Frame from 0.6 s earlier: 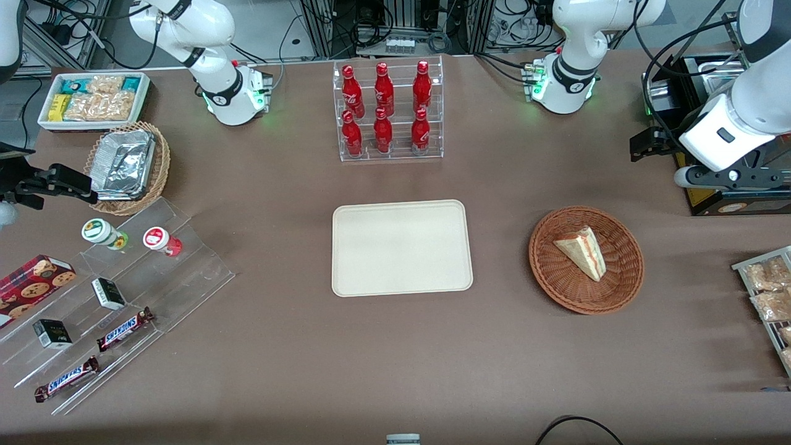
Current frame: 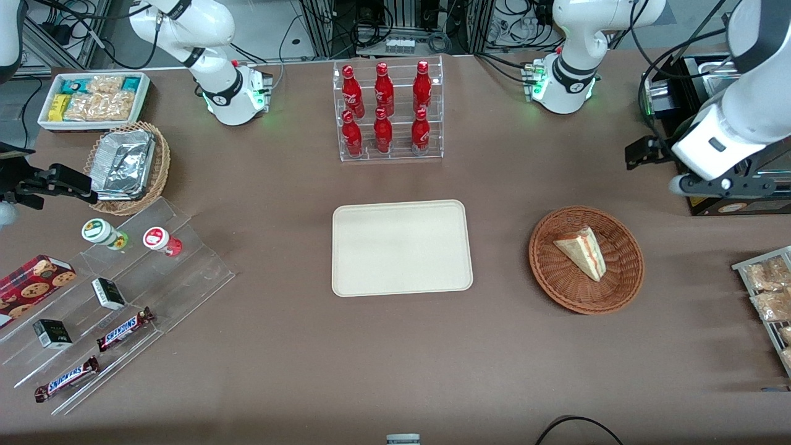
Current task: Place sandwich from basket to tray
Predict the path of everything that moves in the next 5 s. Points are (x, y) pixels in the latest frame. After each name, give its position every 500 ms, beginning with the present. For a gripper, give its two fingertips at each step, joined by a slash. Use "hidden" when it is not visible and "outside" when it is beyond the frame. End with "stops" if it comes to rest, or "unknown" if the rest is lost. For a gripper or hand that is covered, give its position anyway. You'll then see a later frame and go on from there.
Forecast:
triangular sandwich: (583, 252) (583, 252) (583, 252) (583, 252) (583, 252) (583, 252) (584, 252) (585, 253) (582, 253) (558, 247) (499, 247)
gripper: (629, 166)/(678, 167) (607, 201)/(650, 201) (589, 224)/(628, 220) (580, 237)/(614, 227) (578, 250)/(604, 229) (575, 252)/(598, 231) (570, 252)/(593, 232) (573, 249)/(585, 237) (579, 244)/(586, 238) (555, 235)/(561, 232) (492, 229)/(498, 227)

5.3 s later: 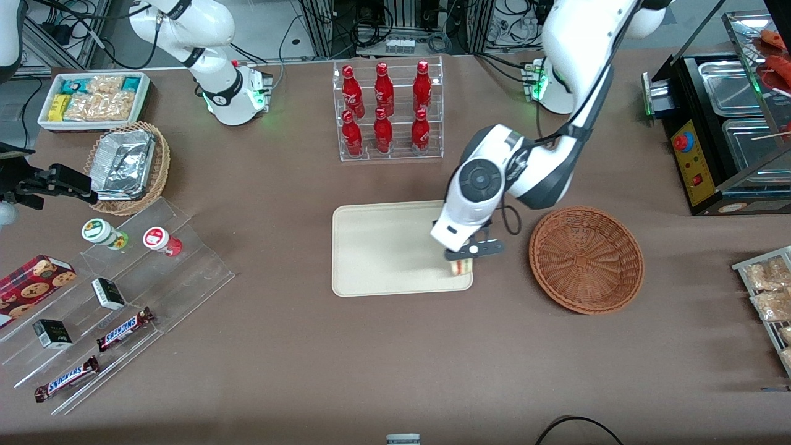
triangular sandwich: (459, 248) (422, 251) (403, 252) stops
gripper: (456, 232)/(462, 231) (418, 236)/(424, 235) (398, 239)/(404, 238) (397, 235)/(403, 234) (403, 233)/(409, 232) (401, 231)/(406, 231) (394, 232)/(414, 230) (387, 234)/(421, 230) (431, 235)/(470, 237) (510, 240)/(551, 246) (566, 228)/(608, 238)

